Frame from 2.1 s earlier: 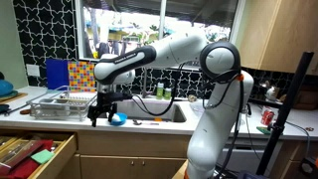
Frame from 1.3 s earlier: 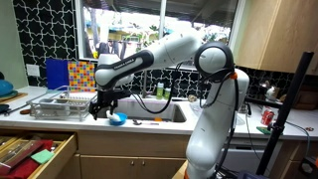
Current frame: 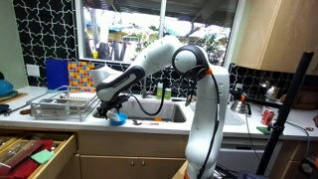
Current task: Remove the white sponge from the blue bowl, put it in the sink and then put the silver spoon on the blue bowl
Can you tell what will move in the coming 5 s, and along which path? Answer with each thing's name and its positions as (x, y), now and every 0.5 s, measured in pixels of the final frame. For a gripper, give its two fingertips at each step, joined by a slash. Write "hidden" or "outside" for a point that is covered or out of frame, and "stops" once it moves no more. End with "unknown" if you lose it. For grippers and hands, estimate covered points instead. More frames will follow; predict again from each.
white sponge: (113, 116) (114, 117) (113, 116) (114, 111) (115, 107) (119, 105) (129, 99) hidden hidden hidden hidden
gripper: (118, 113)/(107, 118) (115, 114)/(109, 117) (112, 114)/(110, 114) (114, 108)/(113, 109) (113, 103)/(112, 104) (116, 101)/(115, 101) (127, 97)/(126, 97) (132, 93)/(126, 96) (132, 96)/(121, 100) (142, 98)/(132, 102) (142, 99)/(134, 105)

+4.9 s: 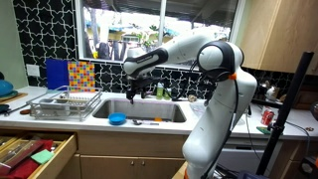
silver spoon: (145, 123) (145, 123) (145, 123) (145, 123) (145, 123) (145, 123) (144, 122) (138, 114) (126, 110) (117, 114) (115, 115)
gripper: (142, 98)/(133, 103) (145, 105)/(140, 111) (148, 113)/(147, 119) (149, 116)/(149, 123) (148, 117)/(147, 123) (146, 123)/(146, 125) (146, 123)/(146, 124) (140, 114)/(141, 115) (128, 110)/(128, 111) (120, 114)/(120, 114) (118, 115)/(118, 116)

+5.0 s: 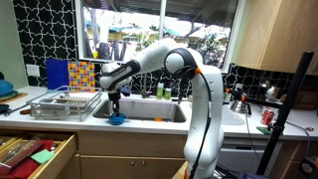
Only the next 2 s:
silver spoon: (115, 115) (116, 118) (119, 118) (123, 118) (123, 118)
gripper: (118, 115)/(118, 116) (118, 116)/(118, 117) (119, 114)/(118, 118) (119, 112)/(117, 118) (120, 105)/(116, 112)

